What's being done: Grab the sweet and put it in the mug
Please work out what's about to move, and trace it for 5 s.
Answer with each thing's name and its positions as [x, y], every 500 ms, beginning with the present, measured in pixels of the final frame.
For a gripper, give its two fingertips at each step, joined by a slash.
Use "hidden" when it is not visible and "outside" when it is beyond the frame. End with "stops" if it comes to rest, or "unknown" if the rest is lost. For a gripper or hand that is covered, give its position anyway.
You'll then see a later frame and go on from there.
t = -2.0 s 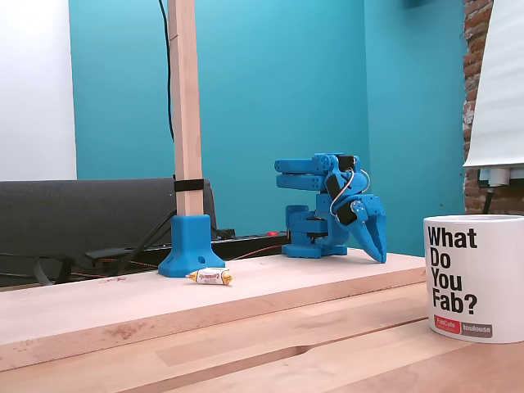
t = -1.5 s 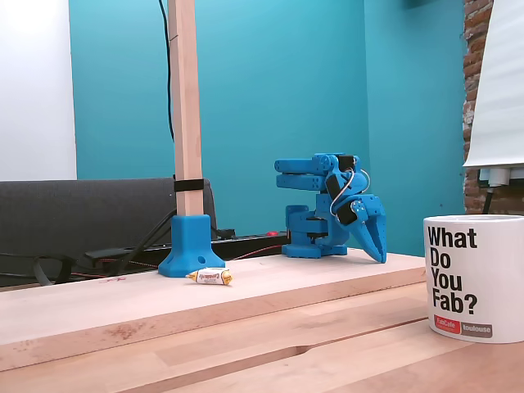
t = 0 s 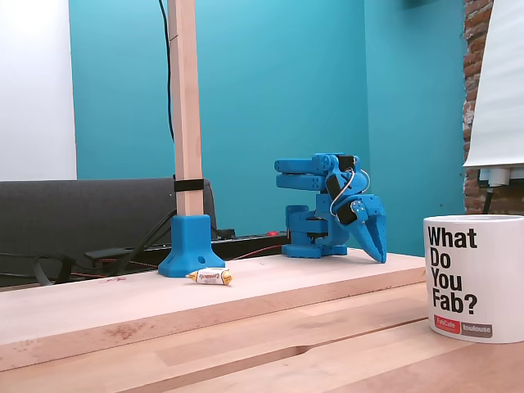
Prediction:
blue robot gripper: [382, 262]/[385, 262] [374, 217]/[378, 217] [341, 211]/[344, 212] [312, 215]/[315, 216] [290, 220]/[295, 221] [258, 220]/[263, 222] [231, 223]/[236, 225] [226, 233]/[231, 235] [221, 242]/[226, 245] [195, 245]/[232, 250] [192, 255]/[245, 265]

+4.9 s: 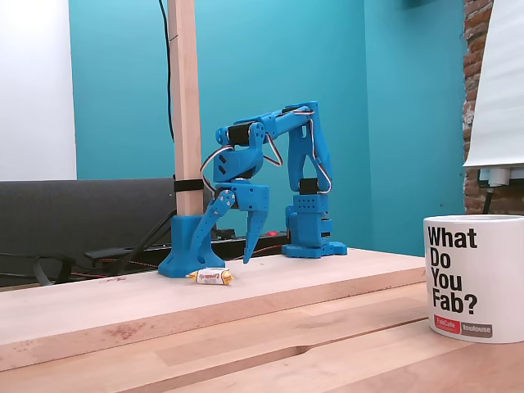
white and yellow wrapped sweet: [210, 277] [210, 277] [210, 277] [210, 277] [212, 277] [212, 277] [223, 275] [237, 274] [255, 265] [290, 227] [325, 188]
blue robot gripper: [193, 253]/[245, 263] [188, 261]/[246, 272] [193, 264]/[252, 273] [203, 266]/[261, 273] [202, 273]/[258, 277] [201, 275]/[257, 278] [213, 276]/[257, 277] [228, 277]/[257, 277] [247, 270]/[264, 269] [283, 231]/[301, 229] [318, 191]/[337, 189]

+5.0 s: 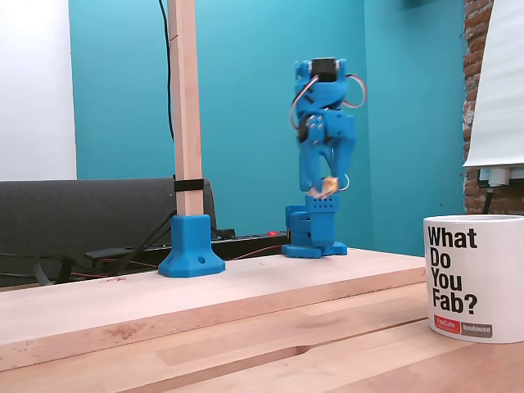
white and yellow wrapped sweet: [325, 188] [366, 176] [408, 163] [440, 179] [454, 187] hidden hidden hidden hidden hidden hidden
blue robot gripper: [318, 191]/[337, 189] [361, 177]/[381, 176] [404, 163]/[424, 163] [438, 180]/[458, 180] [453, 189]/[473, 189] [430, 189]/[473, 194] [434, 196]/[470, 201] [438, 188]/[450, 189] [417, 199]/[421, 200] [395, 228]/[399, 229] [390, 241]/[393, 242]

